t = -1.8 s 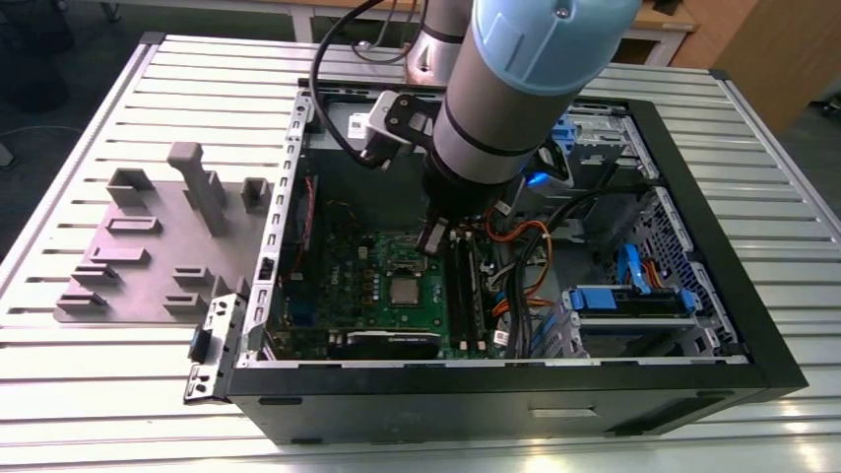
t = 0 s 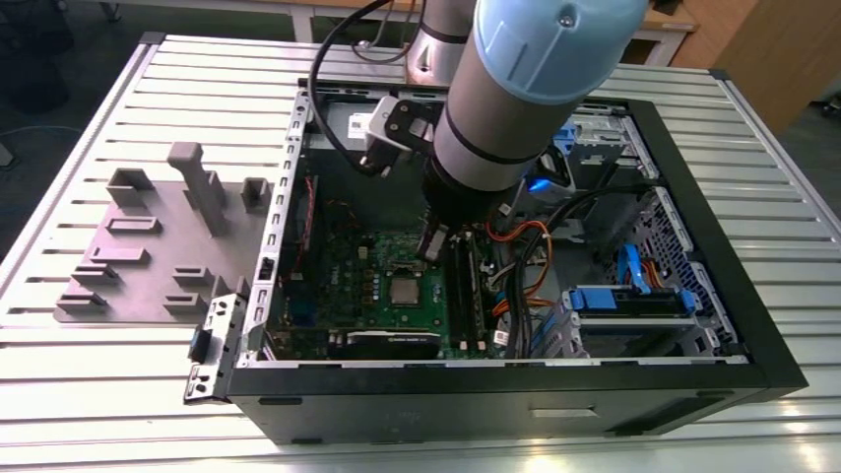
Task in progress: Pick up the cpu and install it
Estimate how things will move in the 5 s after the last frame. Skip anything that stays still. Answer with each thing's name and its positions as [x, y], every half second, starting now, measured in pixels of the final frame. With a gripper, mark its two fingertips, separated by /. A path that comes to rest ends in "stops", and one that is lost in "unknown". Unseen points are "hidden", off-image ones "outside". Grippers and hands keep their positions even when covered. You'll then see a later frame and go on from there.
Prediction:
metal CPU socket retention plate: [406, 265] [406, 271] [405, 287] stops
gripper: [437, 241]/[437, 242] [438, 243]/[437, 244] [438, 245]/[438, 245] [438, 245]/[438, 245] [438, 246]/[437, 246] [437, 252]/[437, 252] [435, 258]/[435, 259] [429, 261]/[429, 261] [424, 261]/[424, 262] [418, 262]/[418, 262] [417, 262]/[417, 262]

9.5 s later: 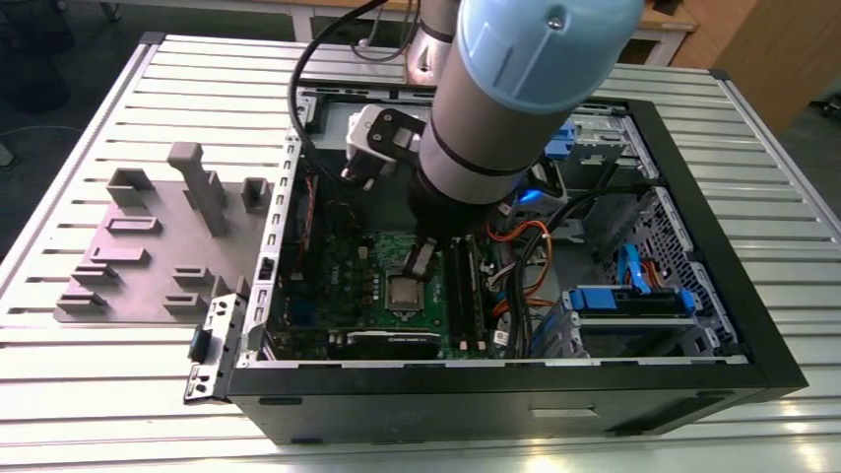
gripper: [426, 254]/[426, 254] [437, 249]/[436, 249] [437, 244]/[437, 245] [437, 244]/[437, 245] [437, 245]/[437, 246] [437, 246]/[437, 246] [439, 243]/[439, 244] stops

